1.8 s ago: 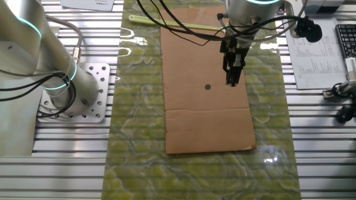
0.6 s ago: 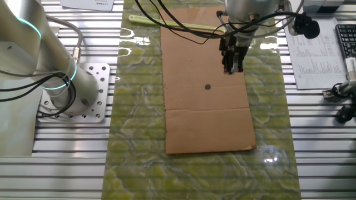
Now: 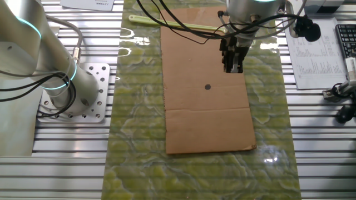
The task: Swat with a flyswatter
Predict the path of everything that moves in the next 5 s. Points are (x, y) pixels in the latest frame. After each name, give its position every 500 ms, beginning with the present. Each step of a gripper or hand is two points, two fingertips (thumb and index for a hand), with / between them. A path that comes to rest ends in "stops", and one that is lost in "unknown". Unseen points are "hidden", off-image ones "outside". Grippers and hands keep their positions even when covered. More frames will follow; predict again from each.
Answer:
gripper: (227, 70)/(227, 70) (226, 70)/(226, 70) (226, 70)/(226, 70) (227, 70)/(227, 70) (229, 66)/(229, 66) (225, 54)/(225, 54) (226, 52)/(226, 52) (226, 52)/(226, 52) (224, 45)/(224, 45) (218, 38)/(218, 38) (216, 35)/(216, 35)

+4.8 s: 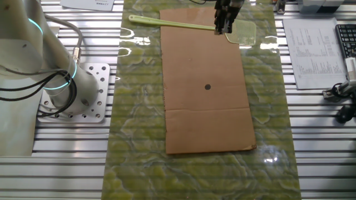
gripper: (217, 35)/(217, 35) (215, 34)/(216, 36) (210, 25)/(210, 30) (202, 20)/(201, 25) (200, 18)/(200, 22) (199, 18)/(199, 22) (186, 16)/(186, 23) (184, 16)/(183, 24) (183, 19)/(182, 27) (179, 20)/(179, 28) (175, 21)/(174, 29)

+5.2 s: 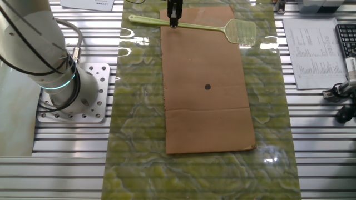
light green flyswatter: (200, 28) (200, 28) (200, 26) (200, 25) (200, 26) (200, 26) (200, 26) (202, 20) (202, 12) (202, 8) (203, 9)
gripper: (175, 21)/(174, 29) (174, 24)/(173, 28) (174, 24)/(173, 28) (174, 24)/(173, 28) (174, 24)/(173, 28) (174, 24)/(173, 28) (174, 24)/(173, 28) (174, 23)/(174, 25) (173, 11)/(173, 13) stops

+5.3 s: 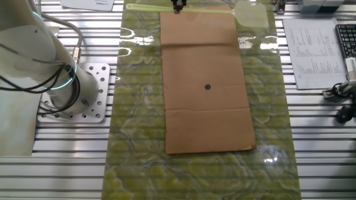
light green flyswatter: (205, 12) (209, 15) (211, 19) (212, 24) (212, 26) (212, 27) (209, 28) (205, 31) (207, 29) (209, 28) (205, 39)
human hand: outside outside outside outside (172, 14)/(157, 22) (163, 12)/(156, 15) (162, 9)/(156, 12) (164, 10)/(158, 13) (164, 12)/(158, 16) (164, 13)/(159, 16) (165, 9)/(160, 13)
gripper: (177, 13)/(177, 15) (185, 13)/(185, 15) (189, 20)/(189, 22) (187, 26)/(187, 28) (187, 29)/(187, 31) (187, 30)/(187, 33) (183, 34)/(184, 36) (181, 38)/(182, 41) (182, 38)/(183, 40) (183, 36)/(184, 39) (178, 50)/(179, 52)

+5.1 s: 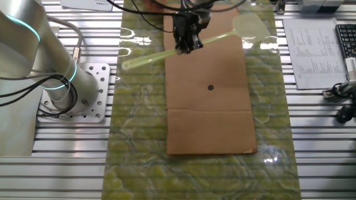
light green flyswatter: (204, 42) (197, 47) (197, 50) (197, 53) (199, 51) (199, 60) (188, 76) (189, 67) (192, 58) (192, 59) (193, 60)
brown cardboard with black dot: (207, 82) (207, 77) (205, 65) (203, 54) (201, 48) (206, 64) (211, 69) (206, 64) (203, 59) (205, 59) (206, 60)
gripper: (178, 50)/(179, 52) (173, 60)/(175, 62) (176, 68)/(178, 70) (179, 67)/(181, 69) (180, 66)/(182, 68) (179, 77)/(182, 79) (177, 93)/(180, 95) (179, 89)/(182, 90) (182, 71)/(185, 72) (183, 65)/(186, 67) (183, 72)/(186, 74)

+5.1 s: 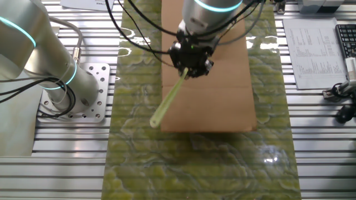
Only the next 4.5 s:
light green flyswatter: (193, 61) (189, 73) (185, 85) (184, 87) (185, 84) (186, 81) (182, 85) (173, 97) (169, 101) (172, 98)
brown cardboard with black dot: (206, 60) (206, 65) (203, 59) (202, 61) (204, 71) (205, 77) (201, 70) (196, 64) (196, 66) (195, 73)
gripper: (182, 78)/(185, 80) (180, 96)/(183, 97) (175, 107)/(179, 108) (176, 104)/(179, 106) (177, 91)/(179, 92) (175, 94)/(177, 95) (173, 101)/(176, 102) (161, 123)/(164, 124) (160, 125)/(164, 125) (163, 110)/(166, 111)

